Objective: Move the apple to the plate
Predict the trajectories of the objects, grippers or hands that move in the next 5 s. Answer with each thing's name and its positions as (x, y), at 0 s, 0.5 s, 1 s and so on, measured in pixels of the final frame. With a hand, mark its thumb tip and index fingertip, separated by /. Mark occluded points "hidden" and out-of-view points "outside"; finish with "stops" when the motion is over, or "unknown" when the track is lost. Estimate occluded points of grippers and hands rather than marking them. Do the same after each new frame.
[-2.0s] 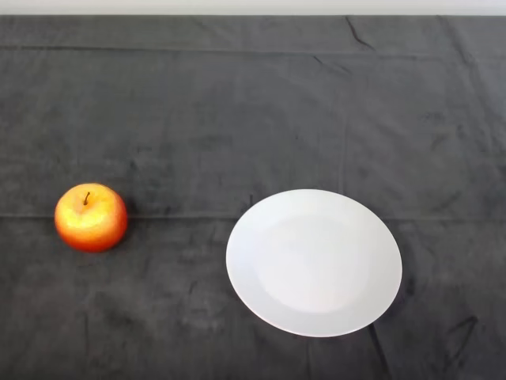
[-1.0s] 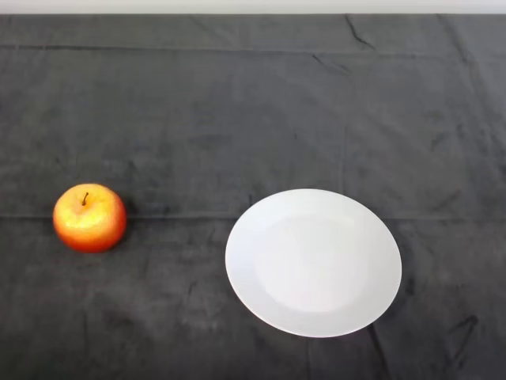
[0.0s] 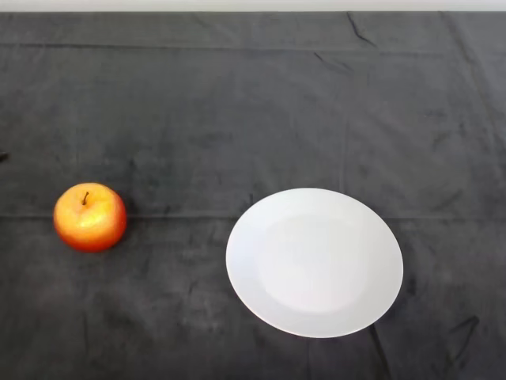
red and yellow apple: (91, 218) (91, 218) (91, 218) (114, 218) (111, 220) (115, 221) (108, 224) (111, 218) (138, 184) (186, 183) (251, 200)
black robot hand: (8, 156)/(0, 28) (73, 206)/(0, 51) (123, 227)/(32, 70) (142, 258)/(82, 113) (147, 272)/(95, 136) (151, 275)/(115, 156) (135, 253)/(130, 184) (139, 248)/(134, 177) (168, 222)/(162, 141) (202, 228)/(210, 139) (273, 242)/(279, 156)

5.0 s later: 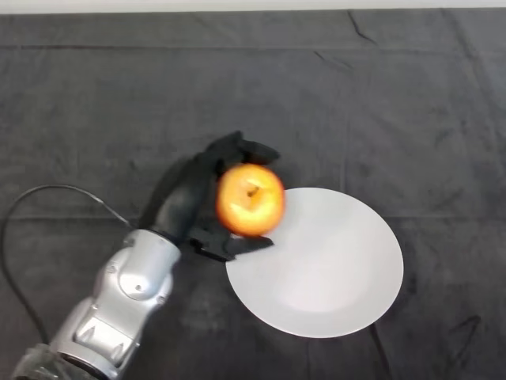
red and yellow apple: (251, 200) (299, 215) (307, 234) (310, 237) (308, 235) (317, 210) (305, 244) (291, 207) (304, 217) (332, 224) (325, 230)
black robot hand: (273, 242)/(279, 156) (318, 262)/(334, 173) (323, 281)/(344, 192) (325, 284)/(349, 197) (319, 299)/(340, 168) (293, 309)/(307, 137) (251, 269)/(242, 94) (227, 240)/(195, 52) (145, 241)/(103, 51) (85, 244)/(10, 61) (33, 261)/(0, 91)

